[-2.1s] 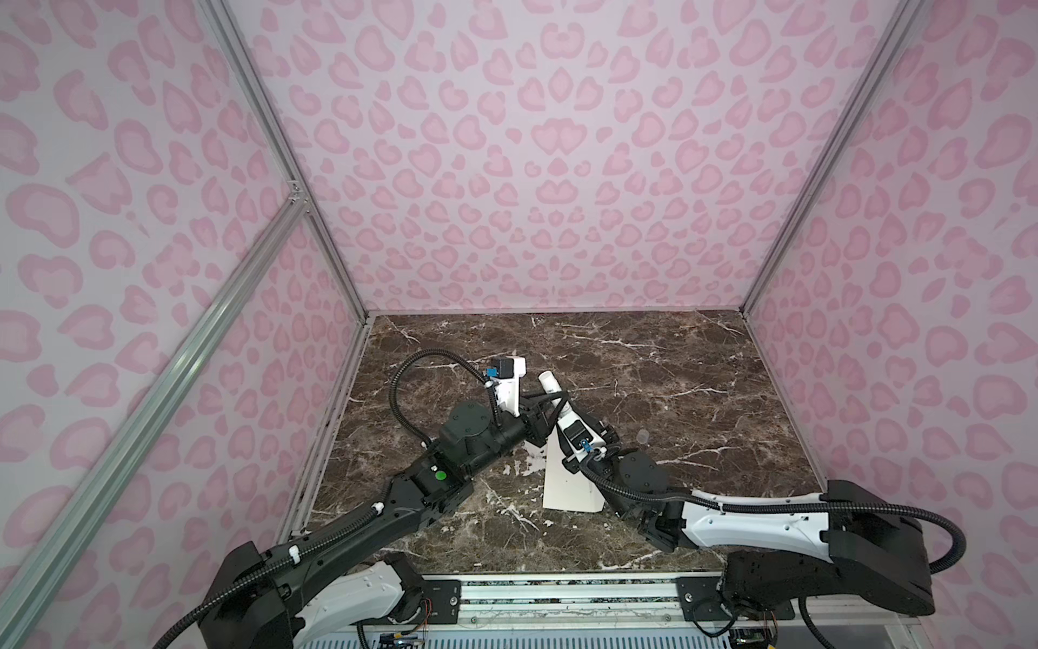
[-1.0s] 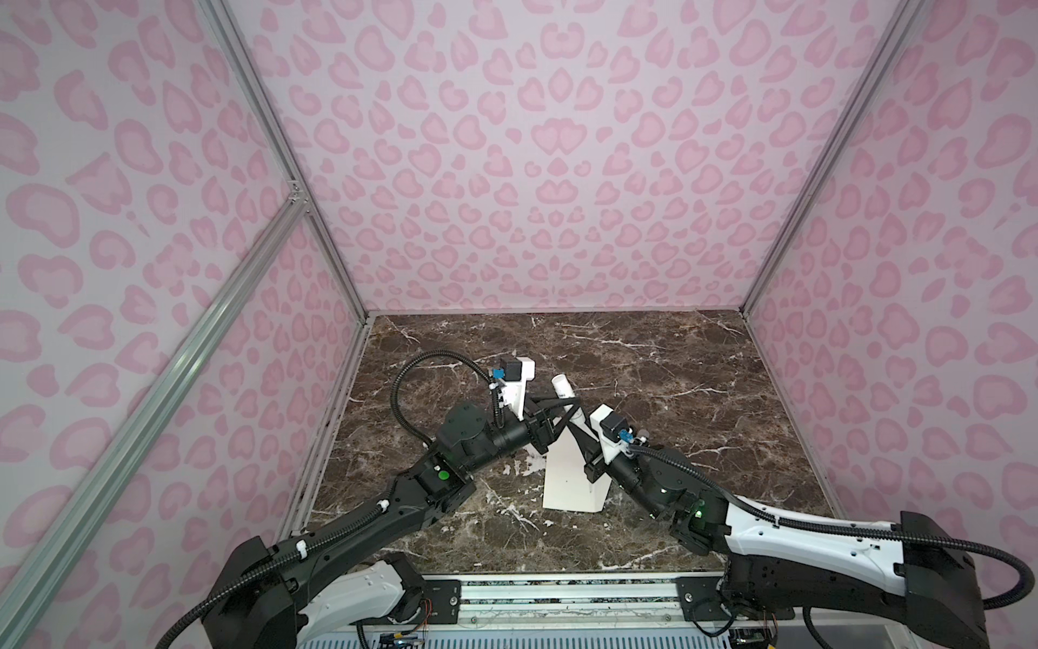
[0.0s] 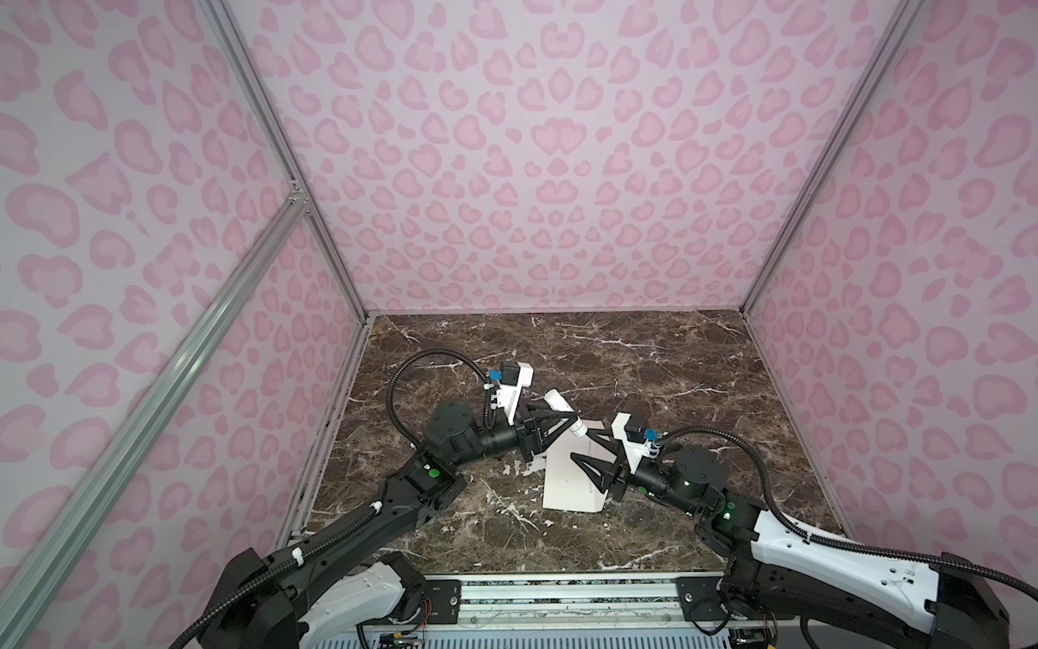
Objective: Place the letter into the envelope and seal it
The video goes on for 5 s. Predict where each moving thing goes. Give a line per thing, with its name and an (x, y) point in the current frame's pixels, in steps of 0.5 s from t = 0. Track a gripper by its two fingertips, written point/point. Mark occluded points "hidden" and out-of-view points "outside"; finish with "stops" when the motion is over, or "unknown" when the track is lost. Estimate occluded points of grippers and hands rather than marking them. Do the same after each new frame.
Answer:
robot's right gripper: (572, 454)/(585, 433) (566, 440)/(587, 421) (560, 423)/(575, 411) (562, 418)/(571, 411) (559, 423)/(567, 416) (551, 440)/(558, 432) (554, 453)/(558, 444) (563, 468)/(576, 443) (555, 451)/(576, 427) (552, 430)/(573, 411) (555, 425)/(572, 410)

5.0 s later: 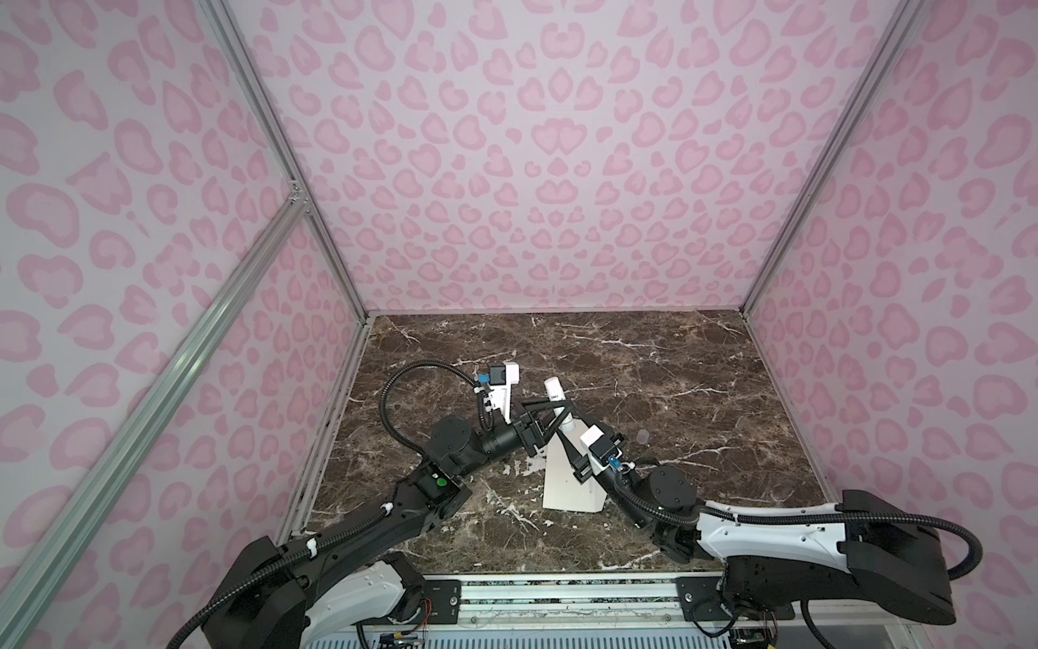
robot's right gripper: (555, 425)/(573, 410) (552, 425)/(568, 411) (551, 424)/(565, 412) (556, 420)/(564, 413) (558, 424)/(564, 416) (561, 432)/(566, 424) (562, 436)/(568, 428) (567, 439)/(573, 431) (570, 447)/(581, 431) (571, 452)/(592, 425) (567, 431)/(587, 409)

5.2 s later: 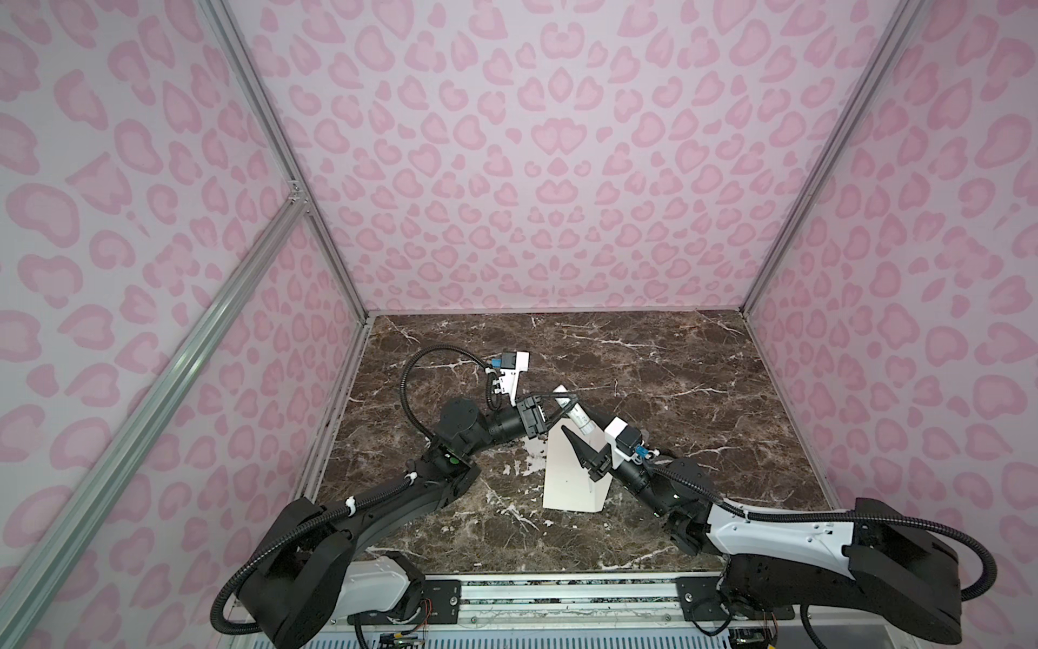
white glue stick: (573, 407) (574, 410) (576, 412) (576, 412) (576, 412) (593, 413) (611, 415) (621, 415) hidden hidden hidden
robot's left gripper: (576, 397)/(578, 398) (578, 399)/(579, 399) (579, 401)/(581, 401) (581, 402)/(582, 402) (581, 402)/(584, 403) (564, 392)/(577, 398) (530, 406)/(552, 410) (527, 440)/(544, 443) (547, 457)/(548, 457) (554, 464)/(554, 464) (555, 468)/(555, 468)
robot's right gripper: (564, 426)/(581, 407) (562, 418)/(576, 404) (564, 416)/(582, 400) (563, 412)/(576, 400) (565, 410)/(574, 402) (601, 413)/(610, 406) (631, 403)/(640, 399) (602, 420)/(611, 417) (586, 433)/(595, 431) (578, 444)/(587, 443) (578, 456)/(587, 455)

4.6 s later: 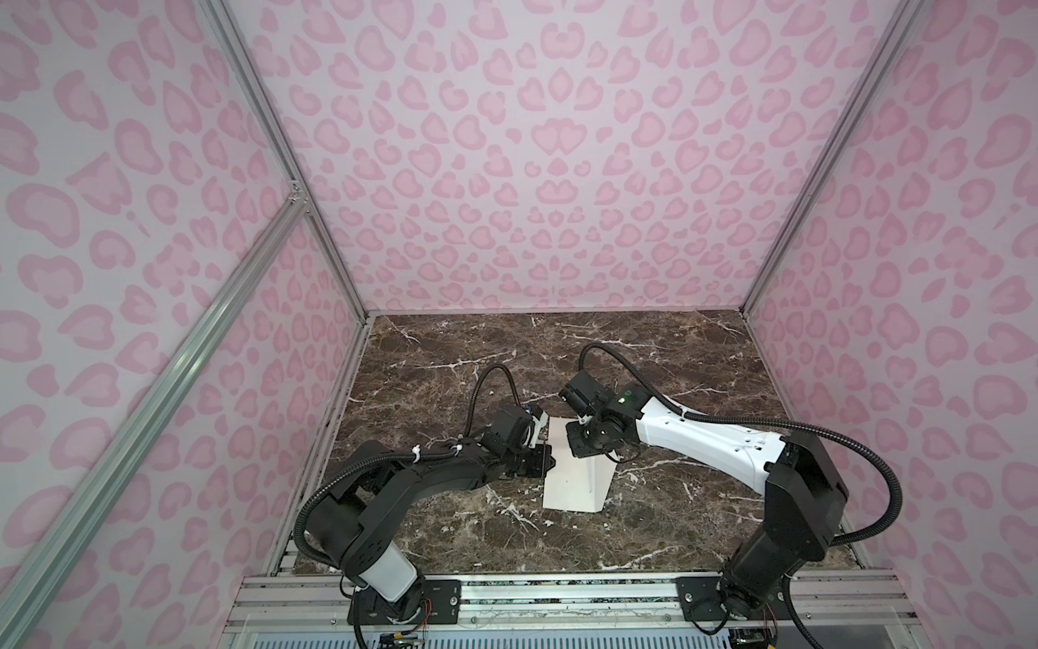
robot's right gripper: (578, 446)/(586, 445) (578, 457)/(587, 456) (577, 460)/(586, 458) (578, 463)/(587, 461) (575, 460)/(584, 458) (581, 461)/(590, 459) (584, 465)/(592, 463) (585, 467)/(593, 465) (586, 467)/(594, 465) stops

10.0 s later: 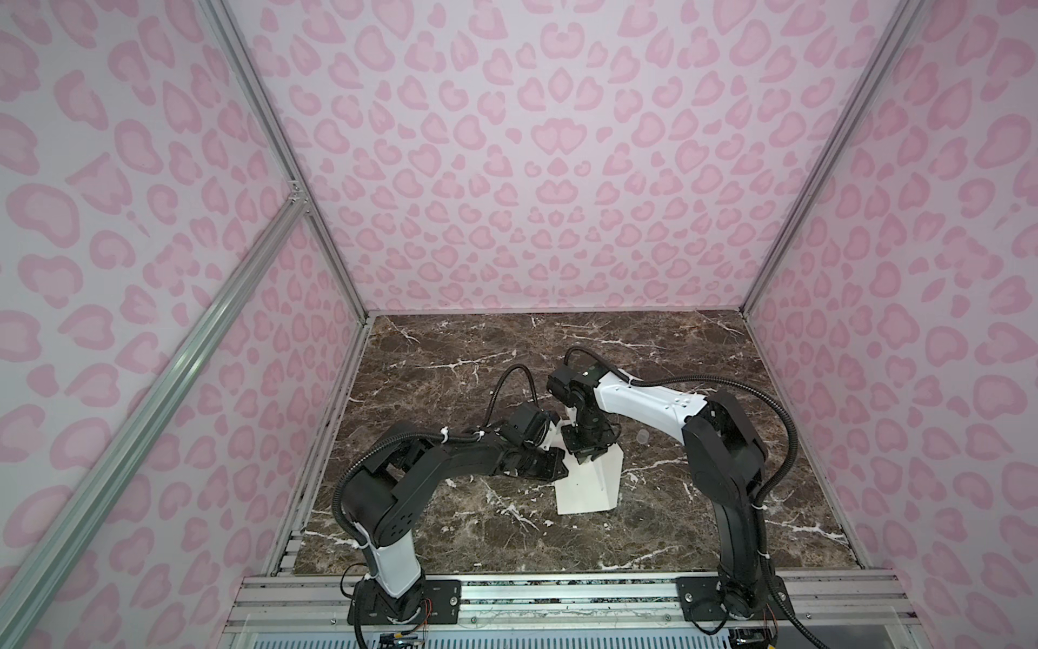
robot's left gripper: (567, 475)/(567, 475) (567, 475)/(567, 475) (566, 475)/(566, 475) (566, 475)/(566, 475) (565, 464)/(567, 464) (558, 425)/(573, 427) (550, 413)/(568, 416) (561, 403)/(576, 404) (577, 400)/(587, 401) stops
robot's right gripper: (581, 462)/(589, 460) (580, 465)/(588, 463) (585, 465)/(593, 463) (585, 453)/(593, 451) (594, 437)/(603, 436) (604, 419)/(612, 418) (594, 416)/(602, 413) (581, 407)/(588, 401) (571, 405)/(579, 398) (567, 404)/(575, 397) (569, 426)/(586, 409)

